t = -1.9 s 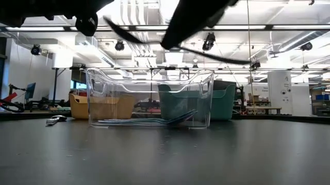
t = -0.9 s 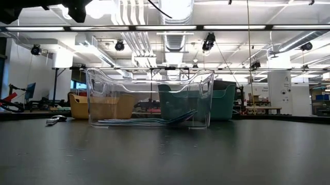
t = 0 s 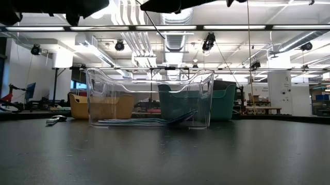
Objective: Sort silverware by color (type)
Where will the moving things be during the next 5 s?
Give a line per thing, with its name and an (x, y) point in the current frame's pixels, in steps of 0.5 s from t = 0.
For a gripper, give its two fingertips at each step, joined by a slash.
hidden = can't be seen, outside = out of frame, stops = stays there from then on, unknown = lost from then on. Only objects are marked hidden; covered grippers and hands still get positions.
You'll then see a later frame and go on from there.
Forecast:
teal metal spoon: (146, 13) (154, 32) (159, 43) (162, 46) (162, 53) (161, 53) (160, 53) (160, 53) (153, 54) (135, 58) (109, 59)
robot's left gripper: (108, 4)/(108, 3) (117, 12)/(117, 11) (127, 27)/(129, 25) (128, 29)/(130, 24) (135, 35)/(138, 31) (140, 41)/(144, 36) (146, 42)/(150, 37) (147, 44)/(147, 44) (146, 43)/(146, 43) (124, 55)/(124, 55) (101, 51)/(101, 51)
robot's right gripper: (141, 9)/(141, 9) (151, 31)/(151, 31) (156, 43)/(156, 43) (160, 46)/(160, 46) (157, 53)/(157, 53) (156, 51)/(156, 51) (156, 51)/(156, 51) (157, 53)/(157, 53) (156, 54)/(158, 52) (163, 48)/(165, 46) (164, 49)/(166, 47)

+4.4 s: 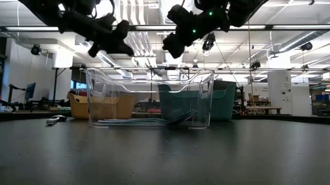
teal metal spoon: (140, 58) (117, 59) (106, 65) (103, 73) (101, 80) (100, 83) (99, 85) (98, 88) stops
robot's left gripper: (130, 51)/(130, 51) (108, 50)/(108, 50) (88, 58)/(88, 58) (93, 66)/(93, 66) (96, 72)/(96, 72) (96, 76)/(96, 76) (98, 78)/(98, 78) stops
robot's right gripper: (162, 49)/(164, 47) (163, 48)/(165, 47) (165, 50)/(167, 49) (165, 52)/(167, 51) stops

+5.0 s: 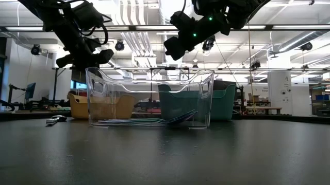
robot's left gripper: (98, 78)/(99, 78) (98, 78)/(99, 78) (97, 78)/(99, 78) (97, 78)/(99, 78) (97, 78)/(99, 78) (95, 65)/(96, 65) (77, 66)/(79, 65) (63, 67)/(66, 66) (60, 82)/(64, 81) (51, 96)/(58, 94) (49, 110)/(59, 108)
robot's right gripper: (166, 54)/(168, 53) (166, 55)/(168, 54) (166, 55)/(168, 54) (166, 55)/(168, 54) (166, 55)/(168, 54) (164, 52)/(167, 51) (162, 42)/(164, 41) (165, 41)/(167, 40) (167, 37)/(169, 37) stops

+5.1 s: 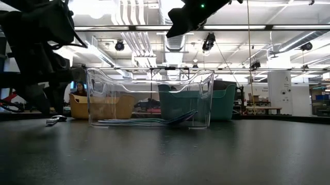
silver spoon: (56, 120) (53, 120) (51, 121) (45, 121) (39, 119) (36, 109) (67, 55) (107, 4) (115, 1) (122, 2) (134, 3)
robot's left gripper: (49, 112)/(60, 111) (47, 119)/(57, 119) (43, 123)/(50, 123) (34, 122)/(40, 122) (34, 122)/(35, 122) (35, 110)/(35, 110) (65, 57)/(65, 57) outside outside outside outside
robot's right gripper: (167, 37)/(169, 36) (167, 37)/(169, 36) (167, 37)/(169, 36) (167, 38)/(169, 37) (167, 38)/(169, 38) (167, 39)/(169, 39) (161, 37)/(163, 37) (154, 29)/(155, 30) (147, 3)/(148, 5) outside outside

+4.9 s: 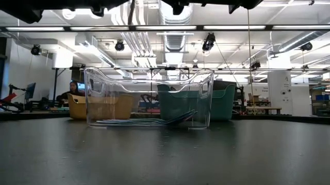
silver spoon: (134, 3) (136, 4) (138, 5) (137, 4) (137, 3) (139, 2) (141, 2) (151, 16) (173, 53) (187, 85) (191, 94)
robot's left gripper: outside outside (139, 1)/(139, 1) outside outside outside outside (134, 3)/(137, 0) (123, 19)/(127, 18) (116, 27)/(122, 29) (110, 27)/(117, 30)
robot's right gripper: outside outside outside (151, 21)/(156, 25) outside outside outside outside (165, 54)/(165, 54) (189, 87)/(189, 87) (191, 98)/(191, 98)

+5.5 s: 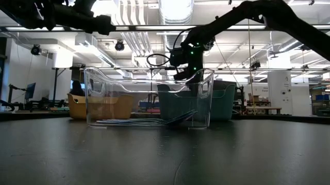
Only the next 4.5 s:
robot's left gripper: (107, 26)/(114, 28) (107, 25)/(114, 27) (105, 25)/(112, 28) (105, 26)/(112, 28) (105, 26)/(112, 28) (105, 26)/(112, 28) (112, 34)/(118, 35) (116, 18)/(115, 16) (93, 11)/(92, 10) (77, 4)/(76, 4)
robot's right gripper: (195, 103)/(195, 103) (189, 103)/(189, 103) (192, 110)/(192, 109) (190, 112)/(190, 112) (190, 112)/(190, 112) (190, 108)/(190, 107) (183, 95)/(184, 95) (170, 62)/(170, 62) (195, 38)/(194, 40) (222, 35)/(221, 36)

